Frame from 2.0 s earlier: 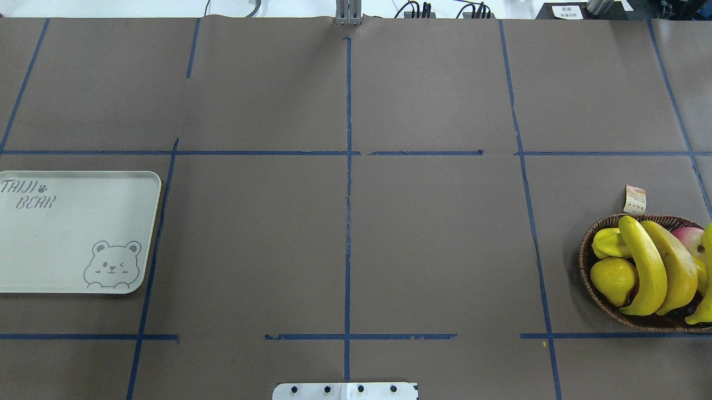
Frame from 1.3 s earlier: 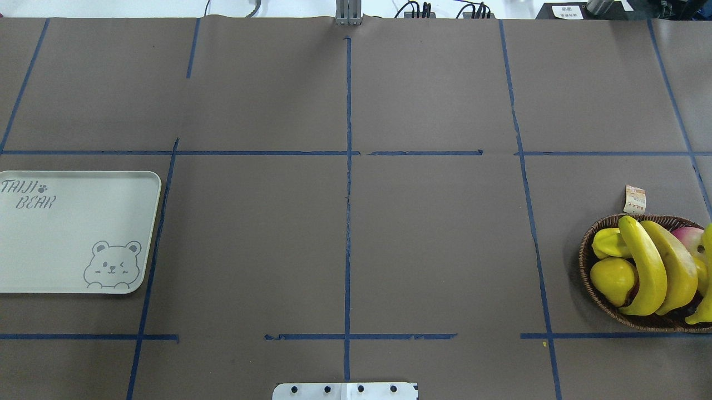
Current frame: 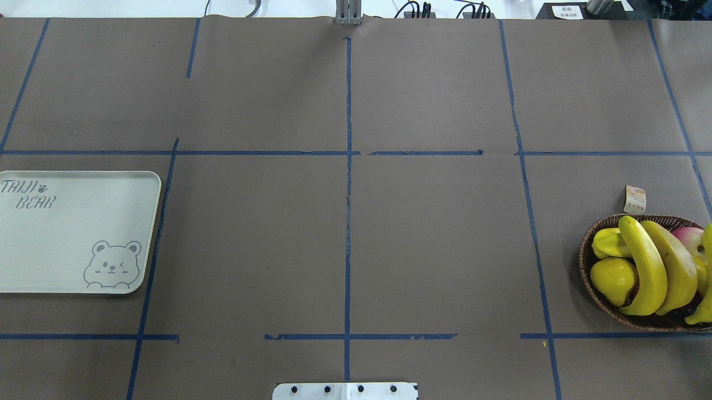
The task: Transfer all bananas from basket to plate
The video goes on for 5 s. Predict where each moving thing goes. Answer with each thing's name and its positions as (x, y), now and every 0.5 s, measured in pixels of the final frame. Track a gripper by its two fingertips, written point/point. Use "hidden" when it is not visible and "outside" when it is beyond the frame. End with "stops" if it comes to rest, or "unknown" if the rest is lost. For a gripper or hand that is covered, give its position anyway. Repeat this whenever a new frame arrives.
yellow banana with blunt tip: (706, 276) (706, 276) (706, 276) (706, 276) (706, 276) (706, 276) (706, 273) (705, 270) (704, 259) (704, 235) (696, 215)
yellow banana with dark tip: (646, 267) (646, 267) (646, 267) (644, 266) (630, 267) (553, 290) stops
robot's right gripper: outside outside outside (709, 268)/outside (697, 281)/outside (701, 284)/outside (704, 288)/outside (704, 292)/outside (707, 288)/outside outside (695, 235)/(711, 236)

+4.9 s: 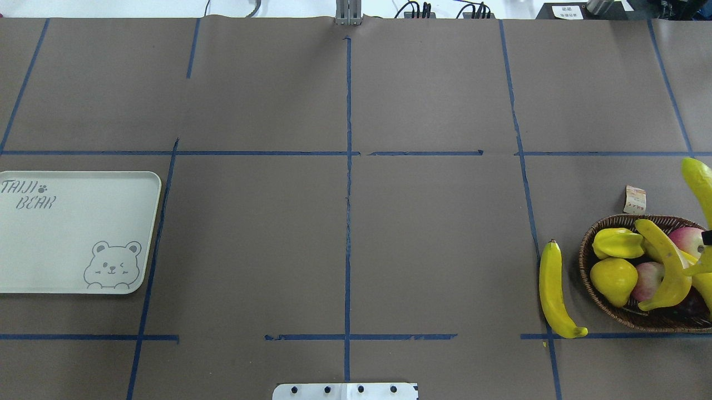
yellow banana with blunt tip: (703, 216) (645, 213) (548, 213) (450, 221) (387, 227) (361, 223) (350, 221) (349, 224) (346, 226) (327, 222) (308, 218)
robot's left gripper: outside outside (40, 153)/(73, 159) (198, 175)/(232, 172) (276, 193)/(314, 187) (295, 196)/(335, 183) (317, 214)/(358, 200) (335, 218)/(373, 204) (346, 217)/(371, 207) (350, 215)/(366, 209) (346, 207)/(361, 201)
robot's right gripper: (702, 237)/outside (636, 233)/(650, 236) (529, 227)/(543, 233) (429, 236)/(443, 241) (370, 249)/(384, 254) (344, 243)/(359, 248) (334, 243)/(349, 248) (332, 245)/(347, 250) (330, 247)/(346, 252) (330, 247)/(346, 251) (329, 233)/(369, 246)

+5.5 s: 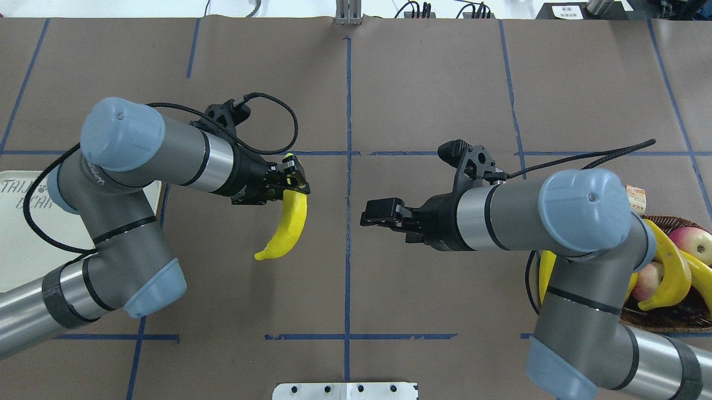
yellow banana with blunt tip: (289, 213) (208, 207) (106, 211) (41, 217) (11, 218) (1, 219) stops
robot's left gripper: (295, 196)/(310, 189) (214, 190)/(230, 184) (107, 195)/(125, 189) (41, 200)/(59, 194) (7, 201)/(23, 194) outside/(9, 202) outside/(15, 203) outside/(15, 179) outside/(24, 168) outside/(26, 165) outside/(27, 164)
robot's right gripper: (364, 220)/(405, 235) (427, 204)/(473, 220) (499, 205)/(549, 208) (597, 197)/(646, 191) (611, 196)/(660, 190) (610, 195)/(659, 188) (605, 193)/(655, 189) (559, 215)/(611, 216) (529, 263)/(579, 265) (544, 296)/(592, 297) (542, 317)/(588, 319)

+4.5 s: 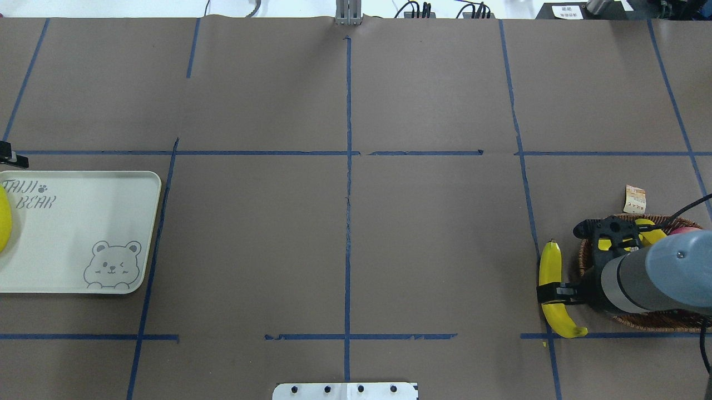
yellow banana with dark tip: (554, 292) (554, 292) (554, 292) (555, 294) (551, 293) (522, 278) (455, 258) (412, 247) (376, 244) (361, 244) (358, 243)
robot's left gripper: outside/(26, 165) outside/(27, 164) outside/(27, 164) outside/(27, 164) outside/(27, 163) (14, 166)/(48, 152) (116, 141)/(147, 130) (222, 159)/(254, 147) (312, 187)/(348, 179) (338, 204)/(375, 202) (345, 220)/(379, 220)
robot's right gripper: (544, 296)/(592, 297) (542, 317)/(588, 319) (539, 319)/(573, 320) (541, 320)/(566, 320) (539, 319)/(558, 319) (508, 306)/(527, 307) (437, 286)/(454, 288) (395, 274)/(411, 276) (356, 271)/(372, 273) (345, 272)/(361, 274) (341, 272)/(357, 274)

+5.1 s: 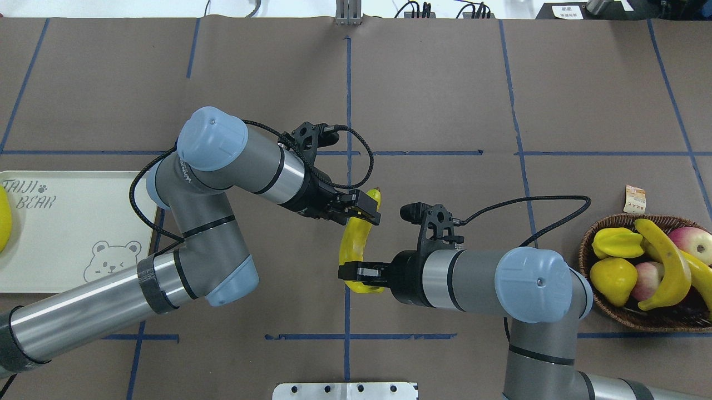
yellow banana with dark tip: (357, 243) (357, 243) (355, 243) (328, 233) (300, 224) (263, 217) (216, 214) (136, 212) (48, 210) (27, 214) (20, 218)
robot's left gripper: (346, 220)/(379, 220) (353, 224)/(377, 224) (358, 225)/(372, 225) (348, 224)/(361, 224) (313, 216)/(325, 215) (263, 189)/(276, 187) (217, 189)/(232, 188) (119, 198)/(137, 203) (43, 183)/(60, 189) (27, 185)/(42, 189) (17, 197)/(31, 201)
robot's right gripper: (341, 272)/(357, 274) (340, 271)/(357, 273) (340, 271)/(356, 273) (337, 264)/(370, 269) (348, 245)/(388, 253) (389, 227)/(432, 239) (428, 211)/(474, 225) (464, 213)/(515, 221) (501, 213)/(555, 214) stops

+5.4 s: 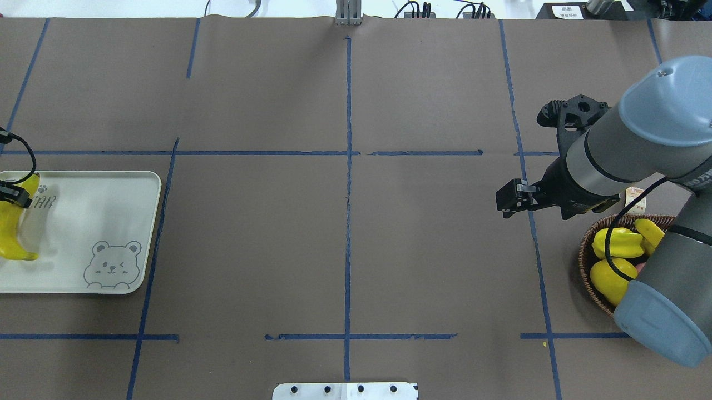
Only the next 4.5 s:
robot's left gripper: (14, 200)/(27, 204) (1, 191)/(34, 199) outside/(29, 179) stops
robot's right gripper: (506, 213)/(560, 214) (506, 213)/(560, 213) (533, 226)/(588, 225) (601, 254)/(657, 249) (637, 265)/(684, 265) (656, 274)/(699, 281) (661, 274)/(704, 284) (651, 277)/(695, 288) (644, 277)/(686, 286) (645, 277)/(665, 281)

